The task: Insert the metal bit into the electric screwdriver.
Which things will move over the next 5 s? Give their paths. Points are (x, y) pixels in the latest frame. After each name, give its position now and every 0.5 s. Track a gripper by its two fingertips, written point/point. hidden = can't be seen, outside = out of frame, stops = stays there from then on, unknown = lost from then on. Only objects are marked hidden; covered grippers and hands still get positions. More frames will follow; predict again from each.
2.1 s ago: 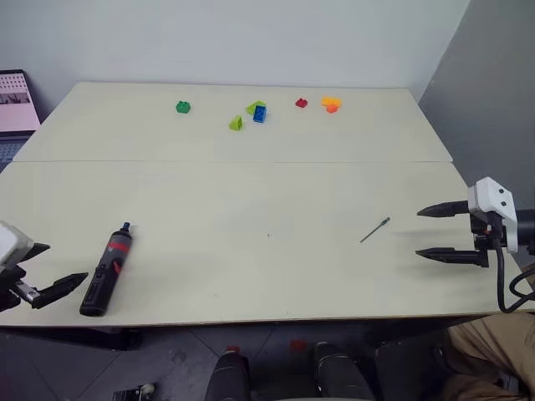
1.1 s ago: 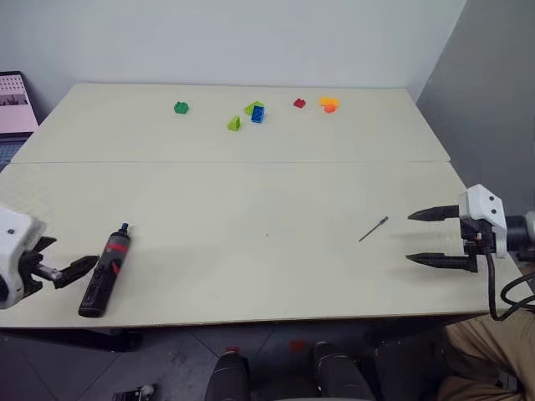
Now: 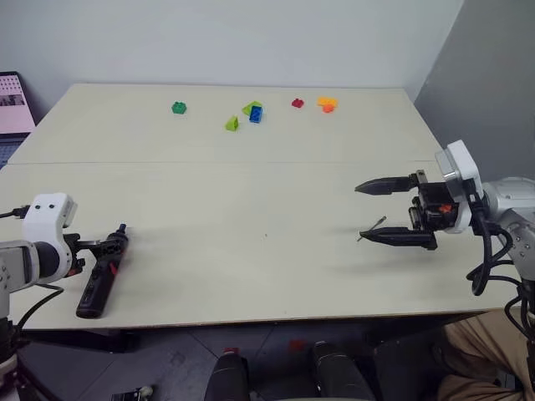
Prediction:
black electric screwdriver: (104, 272) (104, 272) (104, 272) (104, 272) (104, 272) (104, 272) (145, 252) (212, 223) (278, 195) (286, 190) (278, 191)
left gripper: (84, 236)/(126, 239) (94, 225)/(129, 234) (101, 222)/(134, 233) (117, 220)/(145, 234) (119, 219)/(142, 232) (115, 225)/(135, 236) (155, 210)/(175, 220) (219, 187)/(237, 197) (283, 163)/(299, 173) (287, 161)/(303, 171) (278, 163)/(294, 172)
right gripper: (354, 190)/(359, 234) (349, 190)/(354, 236) (344, 188)/(350, 234) (339, 190)/(345, 237) (338, 193)/(344, 241) (338, 193)/(344, 241) (339, 192)/(342, 239) (343, 190)/(340, 235) (347, 188)/(338, 231) (354, 198)/(353, 239) (366, 212)/(379, 249)

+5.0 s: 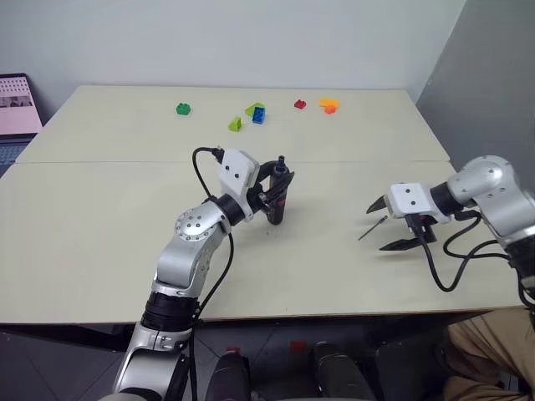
black electric screwdriver: (278, 191) (275, 193) (270, 194) (274, 194) (291, 198) (288, 198) (282, 192) (283, 193) (287, 195) (301, 205) (307, 225)
metal screwdriver bit: (374, 229) (371, 228) (367, 227) (362, 219) (349, 188) (340, 149) (316, 124) (314, 124) (316, 124) (332, 132) (330, 153)
left gripper: (278, 163)/(294, 172) (273, 165)/(290, 174) (269, 166)/(286, 175) (273, 165)/(290, 174) (291, 167)/(309, 178) (288, 170)/(306, 181) (279, 164)/(298, 172) (281, 164)/(299, 173) (287, 166)/(305, 176) (307, 175)/(321, 191) (313, 196)/(326, 216)
right gripper: (366, 212)/(379, 249) (366, 216)/(377, 237) (369, 220)/(375, 228) (365, 215)/(368, 219) (347, 187)/(347, 190) (337, 153)/(337, 156) (313, 128)/(312, 131) (311, 128)/(310, 131) (313, 129)/(312, 132) (327, 137)/(327, 141) (325, 157)/(325, 161)

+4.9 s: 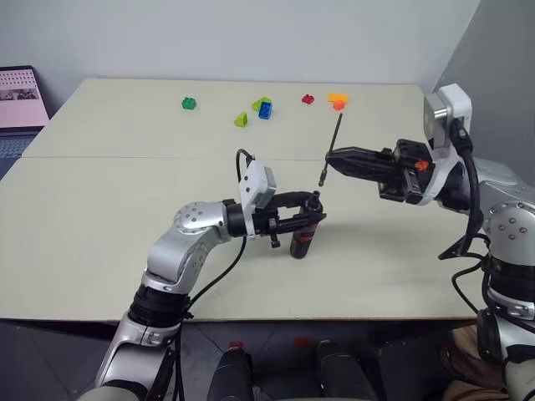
metal screwdriver bit: (331, 150) (324, 164) (317, 167) (318, 170) (319, 173) (319, 175) (323, 179) (322, 179) (321, 175) (315, 172) (313, 175)
left gripper: (313, 195)/(326, 215) (313, 199)/(325, 221) (310, 200)/(322, 221) (308, 200)/(320, 222) (307, 201)/(319, 223) (307, 201)/(318, 224) (306, 203)/(318, 226) stops
right gripper: (326, 155)/(326, 159) (321, 167)/(321, 171) (313, 170)/(313, 174) (312, 175)/(312, 179) (311, 181)/(311, 185) (311, 185)/(312, 189) (311, 188)/(313, 192) (310, 187)/(312, 192) (310, 185)/(312, 189) (306, 181)/(308, 185) (306, 183)/(308, 187)

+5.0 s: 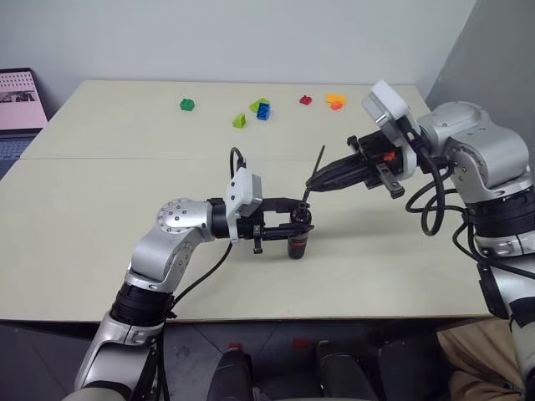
metal screwdriver bit: (313, 175) (311, 179) (313, 178) (308, 176) (308, 177) (307, 178) (303, 180) (307, 181) (309, 183) (303, 190) (298, 190)
right gripper: (306, 183)/(308, 187) (304, 187)/(307, 191) (305, 187)/(307, 192) (302, 185)/(303, 190) (302, 185)/(303, 190) (300, 187)/(303, 192) (297, 189)/(299, 193) (299, 190)/(301, 194) (300, 192)/(302, 196) (297, 195)/(299, 200) (294, 198)/(297, 202)

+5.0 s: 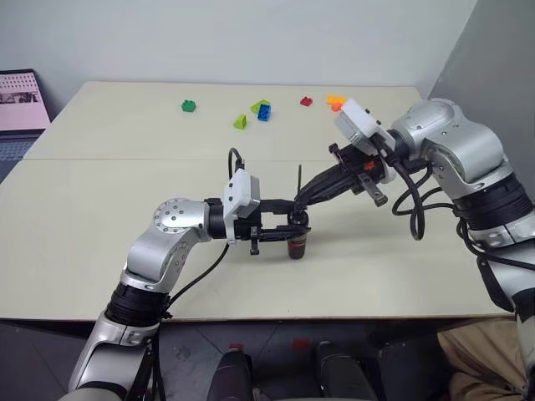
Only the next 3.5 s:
black electric screwdriver: (298, 231) (298, 231) (297, 224) (298, 193) (266, 171) (251, 171) (261, 184) (271, 197)
metal screwdriver bit: (298, 190) (300, 190) (297, 176) hidden hidden hidden hidden (329, 206)
left gripper: (301, 205)/(311, 229) (301, 205)/(312, 229) (305, 200)/(309, 222) (309, 175)/(306, 195) (277, 157)/(271, 175) (261, 159)/(256, 176) (270, 173)/(266, 190) (280, 188)/(276, 204)
right gripper: (294, 198)/(297, 202) (293, 190)/(306, 211) (326, 167)/(336, 210) (379, 163)/(368, 209) (392, 161)/(374, 207) (388, 163)/(371, 209) (386, 175)/(371, 220) (385, 187)/(371, 230)

